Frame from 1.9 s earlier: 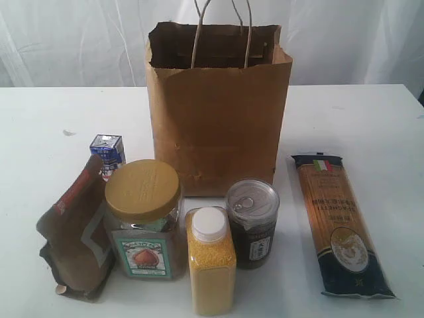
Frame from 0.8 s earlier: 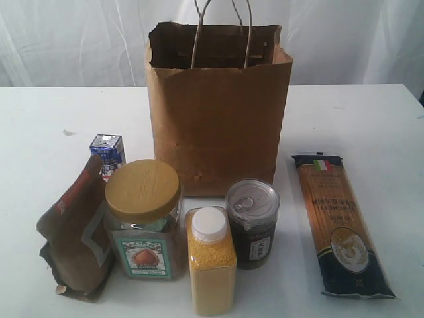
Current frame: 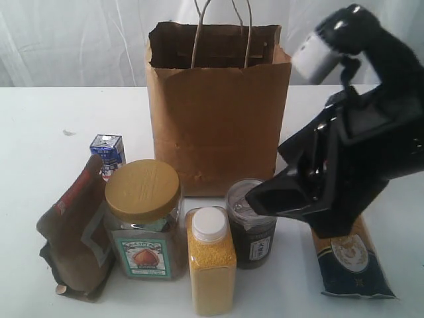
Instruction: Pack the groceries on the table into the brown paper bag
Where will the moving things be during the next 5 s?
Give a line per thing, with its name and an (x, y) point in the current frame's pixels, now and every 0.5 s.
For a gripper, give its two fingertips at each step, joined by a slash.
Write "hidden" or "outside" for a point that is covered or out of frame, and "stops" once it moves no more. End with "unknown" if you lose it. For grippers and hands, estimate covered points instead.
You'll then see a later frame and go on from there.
clear nut jar with gold lid: (144, 220) (144, 220) (144, 220) (144, 220) (141, 205) (143, 166) (157, 105) (171, 43) (183, 19) (193, 59) (197, 103)
brown paper bag with handles: (217, 111) (217, 111) (217, 111) (217, 111) (217, 111) (218, 111) (218, 111) (219, 111) (220, 113) (222, 117) (222, 120)
robot's right gripper: (254, 202)/(282, 156) (143, 205)/(181, 142) (122, 211)/(163, 155) (122, 224)/(161, 170) (120, 221)/(160, 173) (88, 135)/(142, 83) outside outside outside (158, 40)/outside (168, 91)/(215, 59)

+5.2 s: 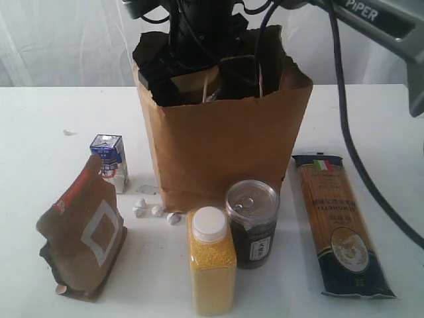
clear nut jar with gold lid: (195, 116) (195, 123) (197, 137) hidden hidden hidden hidden hidden hidden hidden hidden
robot's right gripper: (163, 102)/(210, 72) (162, 107)/(208, 77) (169, 123)/(214, 96) (158, 126)/(207, 100) (157, 88)/(212, 62) (151, 62)/(186, 43) (168, 51)/(168, 51) (154, 58)/(181, 43) (119, 49)/(172, 20) (94, 17)/outside (73, 14)/(97, 2)

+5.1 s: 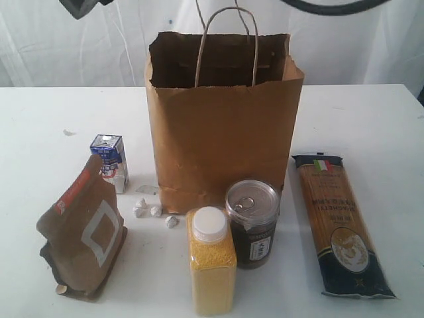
dark can with pull-tab lid: (252, 223) (252, 223) (252, 223) (252, 223) (252, 223) (252, 223) (255, 221) (258, 218) (252, 215) stops
robot's right gripper: (71, 9)/outside (164, 123)/(187, 105) (201, 265)/(256, 218) (250, 204)/(304, 174) (252, 217)/(288, 176) (244, 231)/(269, 186) (239, 227)/(261, 182) (243, 222)/(264, 178) (255, 239)/(277, 193) (235, 223)/(269, 173) (233, 228)/(266, 178)

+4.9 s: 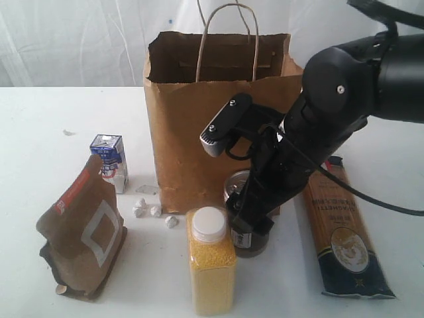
dark can with pull-tab lid: (249, 213) (250, 213) (250, 213) (262, 209) (302, 124) (315, 26) (267, 15) (234, 44) (229, 76) (208, 79) (189, 86)
robot's right gripper: (234, 227)/(268, 177) (228, 224)/(262, 176) (227, 224)/(258, 179) (233, 218)/(263, 184) (277, 149)/(320, 110) outside outside (201, 32)/(241, 5) (201, 73)/(238, 49) (164, 51)/(201, 29) (148, 80)/(185, 63)

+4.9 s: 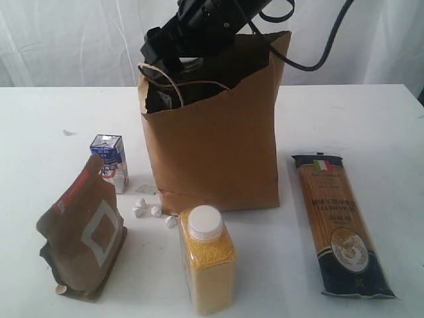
dark can with pull-tab lid: (184, 87) (209, 79) (226, 82) hidden hidden hidden hidden hidden hidden hidden hidden
brown paper bag with handles: (212, 123) (219, 123) (220, 123) (229, 131) (237, 140) (242, 144) (242, 144) (242, 144) (242, 143) (242, 132) (243, 126)
robot's right gripper: (147, 79)/(185, 62) (174, 71)/(211, 49) (194, 79)/(231, 58) (190, 79)/(234, 56) (188, 71)/(233, 47) (226, 77)/(260, 51) (282, 156)/(308, 125) (267, 143)/(291, 111) (269, 157)/(284, 135) (268, 130)/(268, 129) (251, 99)/(251, 99)

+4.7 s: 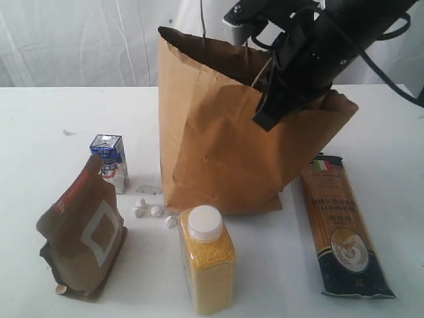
yellow grain bottle with white cap: (208, 259) (208, 259) (208, 259) (208, 259) (208, 259) (208, 259) (208, 259) (208, 259) (209, 259) (210, 261) (218, 265)
robot's right gripper: (261, 116)/(261, 115) (253, 96)/(254, 96) (255, 92)/(255, 91) (244, 108)/(269, 72) (232, 101)/(260, 59) (248, 138)/(277, 92) (209, 213)/(251, 170) (176, 242)/(227, 212) (175, 254)/(223, 227) (176, 250)/(213, 232) (182, 252)/(216, 232)

